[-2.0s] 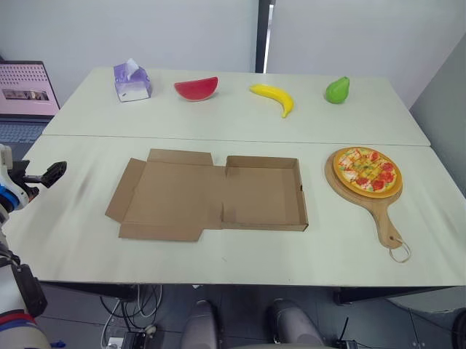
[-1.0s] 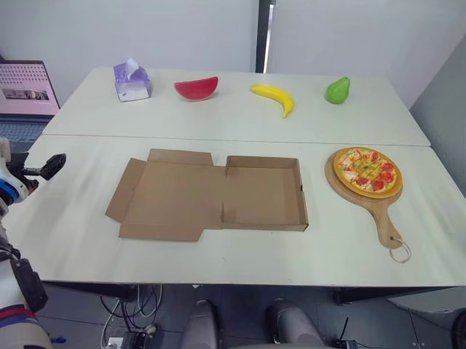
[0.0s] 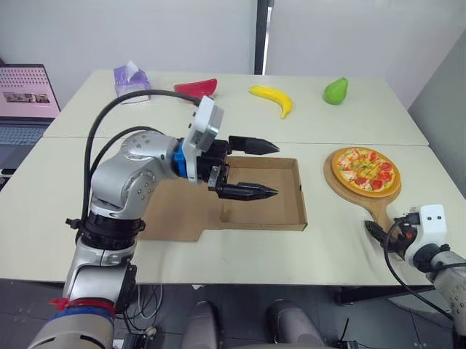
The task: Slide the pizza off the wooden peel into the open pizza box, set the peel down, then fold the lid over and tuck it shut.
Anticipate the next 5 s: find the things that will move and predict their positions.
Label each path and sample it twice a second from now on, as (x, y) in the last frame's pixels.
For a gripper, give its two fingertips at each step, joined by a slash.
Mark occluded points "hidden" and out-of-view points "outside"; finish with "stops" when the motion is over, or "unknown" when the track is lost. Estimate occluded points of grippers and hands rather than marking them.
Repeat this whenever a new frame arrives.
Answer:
toy pizza: (368, 172) (366, 172) (358, 164) (293, 135) (277, 131) (274, 145) (268, 193) (271, 199) (263, 198) (258, 198) (265, 199)
wooden pizza peel: (366, 188) (364, 188) (358, 180) (300, 145) (285, 136) (286, 135) (300, 119) (346, 66) (372, 183) (361, 184) (368, 187)
left gripper: (280, 150)/(278, 192) (283, 142)/(284, 186) (253, 106)/(266, 142) (214, 112)/(226, 144) (194, 118)/(205, 150) (192, 118)/(203, 150) (196, 120)/(206, 152) (210, 119)/(218, 153) (259, 121)/(258, 159) (227, 124)/(236, 152) (155, 185)/(155, 195)
right gripper: (365, 221)/(394, 218) (367, 212)/(385, 209) (366, 206)/(382, 203) (324, 172)/(335, 162) (315, 166)/(325, 152) (316, 166)/(326, 151) (327, 154)/(338, 140) (366, 115)/(384, 100) (377, 209)/(395, 207) (368, 166)/(401, 156) (276, 156)/(297, 129)

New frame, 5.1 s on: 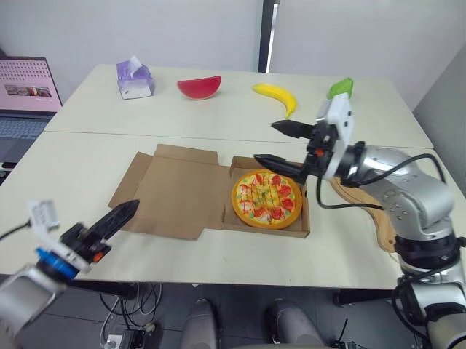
toy pizza: (267, 199) (267, 199) (267, 199) (268, 199) (266, 194) (262, 186) (248, 182) (242, 180) stops
cardboard pizza box: (211, 193) (211, 193) (211, 193) (210, 188) (222, 171) (243, 148) (249, 141) (251, 138) (251, 133) (250, 127) (246, 131)
left gripper: (139, 200)/(136, 207) (137, 208)/(135, 216) (135, 213)/(134, 220) (134, 204)/(133, 208) (153, 164)/(152, 168) (187, 110)/(185, 114) (209, 89)/(207, 93) (215, 84)/(214, 88) (216, 77)/(214, 82) (215, 68)/(214, 73) (210, 76)/(208, 81)
right gripper: (253, 156)/(271, 125) (237, 172)/(252, 138) (233, 177)/(247, 142) (249, 171)/(263, 141) (276, 174)/(286, 155) (306, 185)/(309, 178) (305, 184)/(307, 180) (298, 136)/(314, 127) (295, 102)/(313, 91) (298, 88)/(305, 83) (293, 92)/(297, 88)

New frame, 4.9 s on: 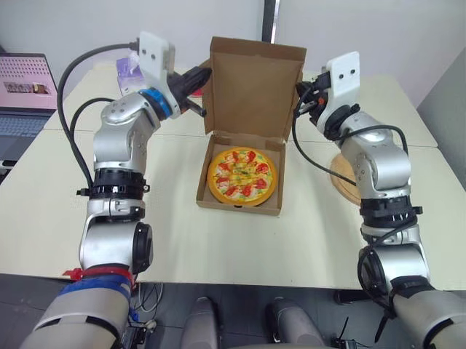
cardboard pizza box: (248, 126) (242, 148) (240, 160) (240, 161) (243, 147) (248, 135) (248, 143) (243, 164) (239, 175) (237, 178) (237, 178)
left gripper: (212, 68)/(210, 73) (203, 103)/(201, 108) (198, 118)/(197, 123) (200, 116)/(199, 121) (208, 95)/(206, 100) (219, 79)/(217, 84) (220, 94)/(218, 99) (210, 129)/(210, 134) (200, 146)/(201, 151) (191, 156)/(194, 161) (191, 169)/(194, 177)
right gripper: (296, 86)/(299, 82) (285, 116)/(289, 112) (281, 136)/(284, 131) (281, 144)/(284, 140) (283, 119)/(287, 116) (289, 99)/(293, 96) (290, 108)/(293, 104) (284, 134)/(287, 129) (278, 159)/(284, 153) (279, 172)/(282, 165) (275, 182)/(286, 170)

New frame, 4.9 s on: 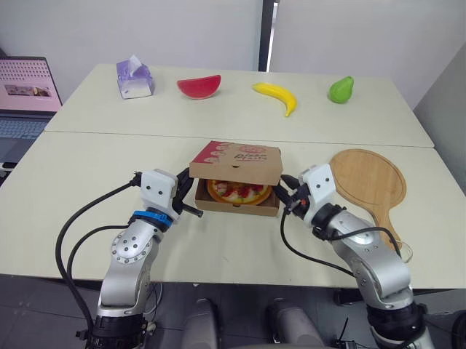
left gripper: (191, 167)/(194, 176) (194, 174)/(196, 183) (195, 179)/(199, 191) (177, 175)/(188, 188) (209, 152)/(211, 156) (216, 166)/(217, 169) (216, 167)/(217, 170) stops
right gripper: (272, 184)/(280, 175) (288, 177)/(309, 151) (271, 176)/(279, 166) (263, 174)/(265, 171) (267, 174)/(269, 170) (310, 175)/(323, 160) (284, 182)/(290, 168) (269, 188)/(276, 167) (263, 193)/(275, 161) (260, 196)/(273, 163) (253, 195)/(265, 161)

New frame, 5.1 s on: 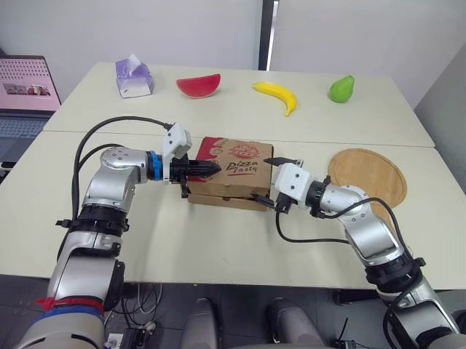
left gripper: (219, 166)/(221, 169) (217, 170)/(218, 174) (217, 166)/(218, 169) (216, 162)/(218, 165) (215, 163)/(217, 166) (215, 166)/(216, 169) (214, 168)/(215, 171) (213, 170)/(214, 173) (211, 171)/(213, 174) (210, 173)/(211, 176) (207, 174)/(208, 178)
right gripper: (251, 194)/(263, 160) (272, 202)/(285, 170) (262, 197)/(275, 165) (252, 192)/(265, 159) (250, 191)/(264, 158) (252, 195)/(264, 164) (273, 189)/(281, 169) (281, 184)/(285, 172) (271, 183)/(275, 175) (261, 183)/(264, 178) (263, 184)/(265, 180)

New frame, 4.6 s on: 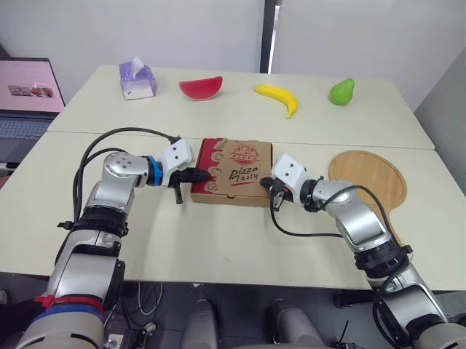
cardboard pizza box: (233, 172) (234, 174) (234, 175) (237, 179) (248, 192) (258, 201) stops
left gripper: (210, 173)/(211, 177) (206, 175)/(207, 179) (202, 177)/(203, 181) (201, 180)/(201, 184) (206, 191)/(207, 194) (213, 197)/(214, 200) (222, 189)/(224, 192) (232, 180)/(233, 183) (237, 178)/(238, 181) (236, 185)/(238, 189) (235, 193)/(237, 196)
right gripper: (259, 182)/(261, 179) (264, 184)/(266, 181) (269, 186)/(271, 183) (277, 189)/(280, 186) (302, 197)/(305, 194) (320, 202)/(323, 198) (308, 193)/(310, 189) (295, 184)/(297, 181) (287, 184)/(289, 180) (284, 196)/(286, 192) (282, 208)/(284, 204)

